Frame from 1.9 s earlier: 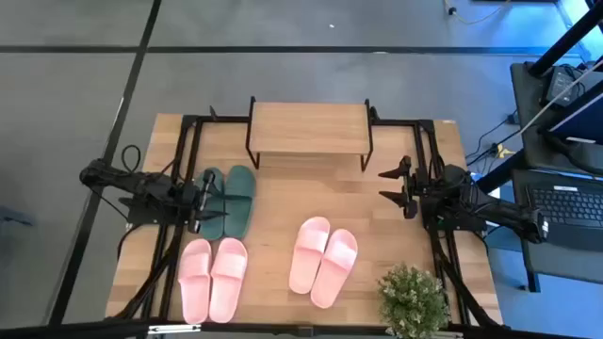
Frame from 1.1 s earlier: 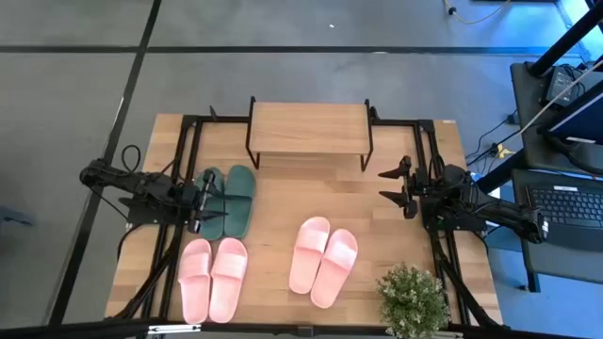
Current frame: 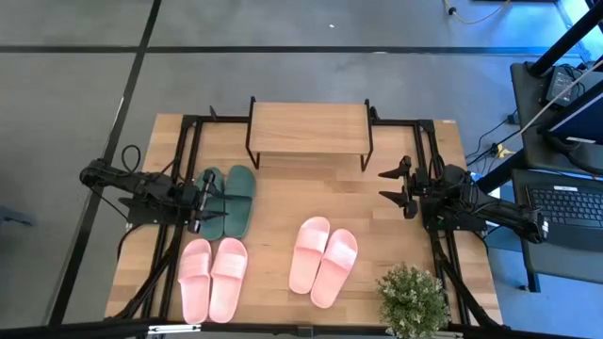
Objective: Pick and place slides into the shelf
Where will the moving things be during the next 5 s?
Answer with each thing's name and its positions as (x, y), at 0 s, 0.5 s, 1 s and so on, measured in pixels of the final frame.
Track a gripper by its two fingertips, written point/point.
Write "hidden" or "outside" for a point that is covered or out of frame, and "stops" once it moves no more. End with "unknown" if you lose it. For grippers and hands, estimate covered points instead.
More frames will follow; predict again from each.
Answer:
robot's left gripper: (233, 201)/(230, 214) (233, 201)/(230, 214) (233, 201)/(230, 214) (233, 201)/(230, 214) (233, 201)/(230, 214) (233, 201)/(230, 214) (232, 200)/(229, 213) (236, 185)/(236, 198) (243, 183)/(242, 196) (229, 185)/(229, 198) (217, 189)/(219, 201)

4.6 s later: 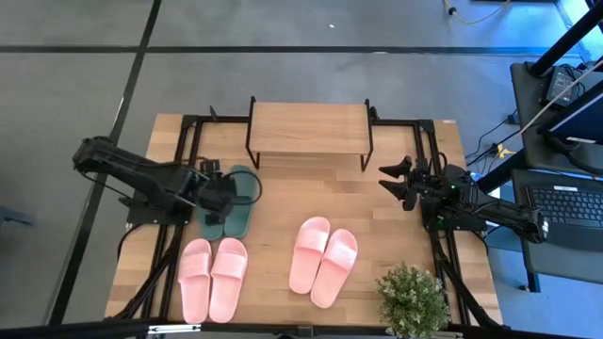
green slide sandal: (211, 203) (211, 203) (210, 203) (210, 203) (209, 202) (219, 205) (256, 176) (285, 135) (293, 114) stops
robot's left gripper: (226, 187)/(227, 200) (217, 190)/(219, 201) (211, 191)/(213, 202) (204, 187)/(206, 195) (203, 190)/(203, 190) (215, 194)/(215, 194) (247, 174)/(247, 174) (288, 117)/(288, 117) (291, 91)/(291, 91) (286, 92)/(286, 92) (283, 95)/(283, 96)

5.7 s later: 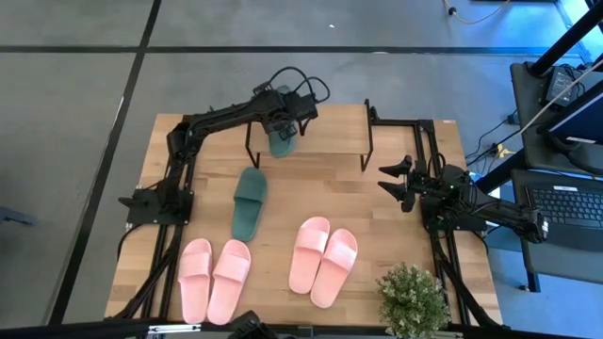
robot's left gripper: (274, 107)/(274, 107) (274, 109)/(274, 109) (277, 108)/(278, 111) (277, 108)/(279, 111) (276, 108)/(281, 117) (277, 110)/(283, 122) (276, 107)/(284, 123) (277, 112)/(286, 129) (271, 119)/(278, 138) (265, 155)/(267, 176) (252, 194)/(252, 215)

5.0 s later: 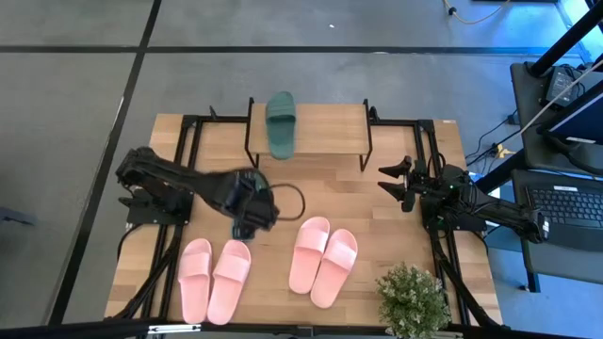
green slide sandal: (249, 203) (249, 203) (249, 203) (249, 203) (249, 204) (253, 208) (272, 198) (302, 145) (314, 115) stops
robot's left gripper: (252, 194)/(252, 215) (249, 194)/(249, 211) (248, 185)/(251, 201) (252, 177)/(254, 193) (253, 187)/(253, 189) (251, 200)/(251, 200) (279, 181)/(279, 181) (297, 109)/(297, 110) (314, 91)/(314, 91) (312, 94)/(312, 94) (313, 96)/(313, 96)

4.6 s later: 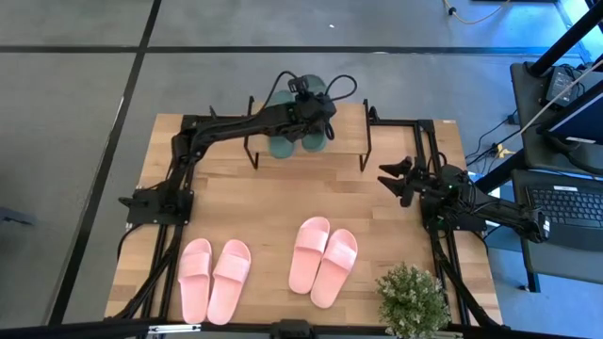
robot's left gripper: (311, 94)/(311, 94) (313, 96)/(313, 97) (313, 97)/(313, 97) (313, 98)/(313, 98) (313, 102)/(313, 102) (315, 102)/(315, 103) stops

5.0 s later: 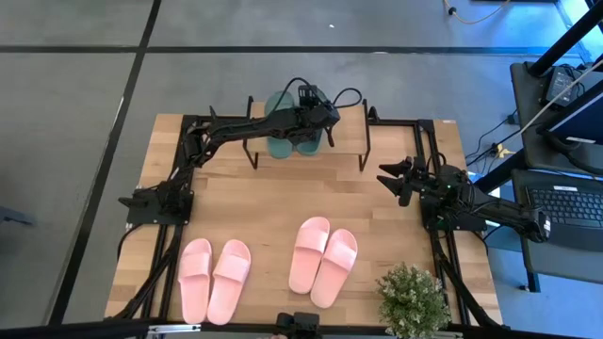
robot's left gripper: (313, 100)/(313, 107) (314, 103)/(314, 110) (312, 103)/(313, 110) (307, 100)/(308, 108) (302, 102)/(304, 110) (305, 114)/(305, 122) (306, 118)/(307, 127) (295, 134)/(296, 144) (282, 180)/(284, 188) (279, 183)/(282, 191) (280, 167)/(283, 174)
robot's right gripper: (378, 177)/(380, 167) (378, 177)/(380, 167) (378, 177)/(380, 167) (378, 177)/(380, 167) (378, 177)/(379, 167) (378, 177)/(379, 167) (377, 177)/(379, 168) (373, 184)/(375, 174) stops

